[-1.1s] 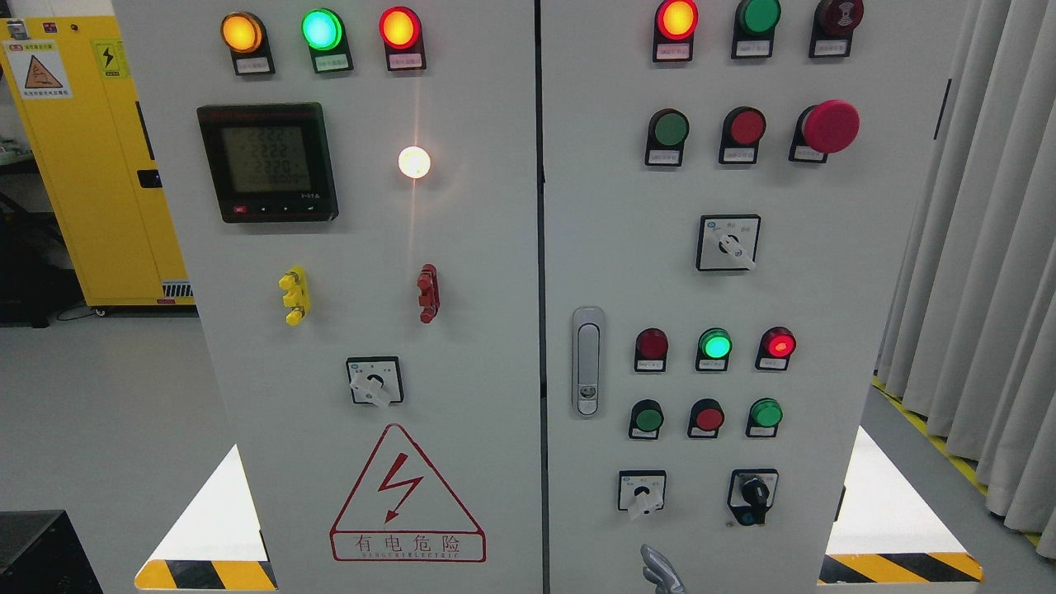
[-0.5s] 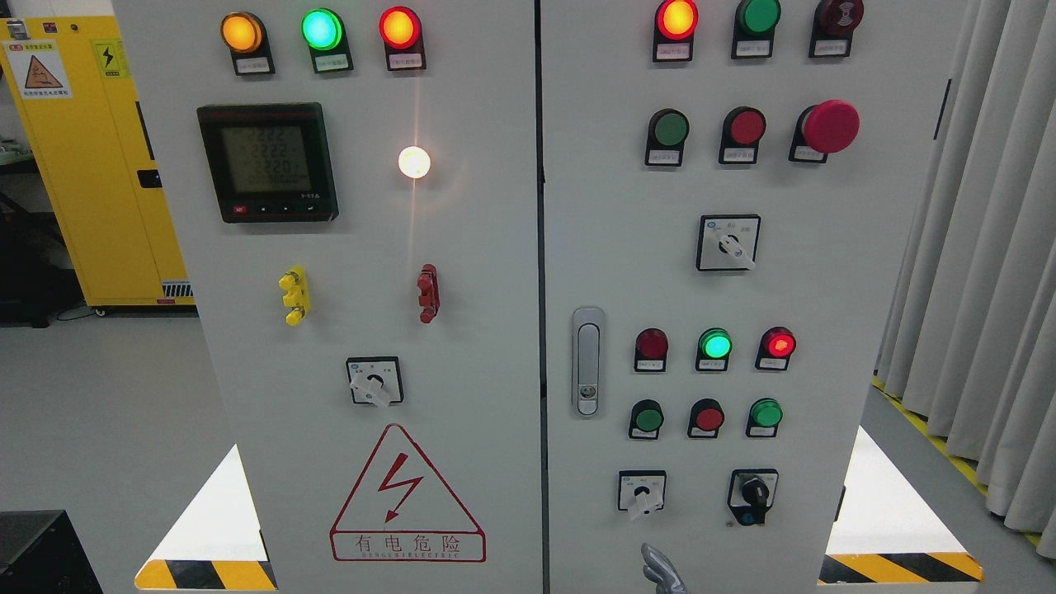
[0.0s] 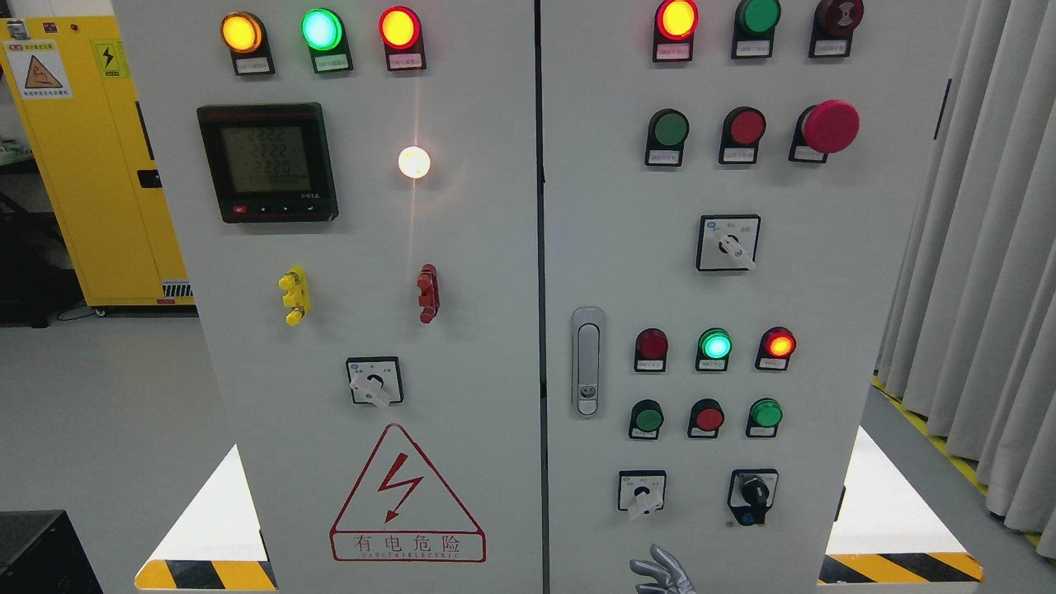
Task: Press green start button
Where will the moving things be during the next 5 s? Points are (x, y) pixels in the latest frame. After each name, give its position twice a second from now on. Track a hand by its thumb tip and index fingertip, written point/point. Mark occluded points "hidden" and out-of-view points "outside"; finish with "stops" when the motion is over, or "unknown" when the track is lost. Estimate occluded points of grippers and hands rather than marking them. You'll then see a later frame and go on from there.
gray robot hand: (640, 592)/(653, 546) (636, 573)/(645, 504) (633, 548)/(639, 463) (639, 501)/(639, 425) (641, 489)/(641, 416) (645, 490)/(642, 419) (647, 493)/(642, 424) (648, 490)/(642, 422) (651, 492)/(645, 423) (653, 493)/(648, 424) (654, 512)/(655, 439)

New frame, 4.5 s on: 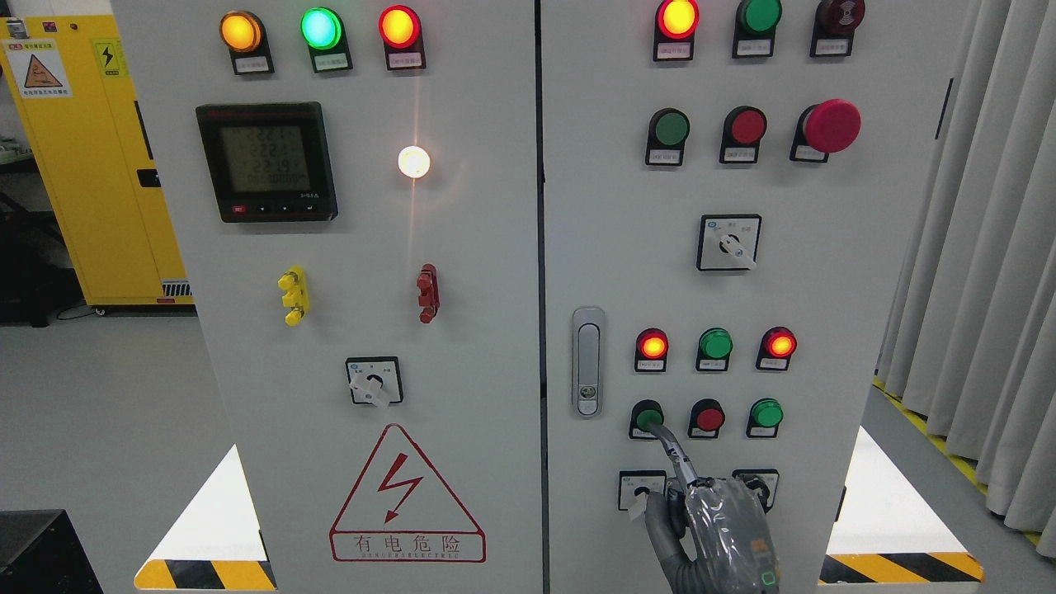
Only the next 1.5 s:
gray robot hand: (653, 493)/(648, 424) (654, 512)/(655, 439) (655, 531)/(661, 454) (655, 549)/(667, 469)

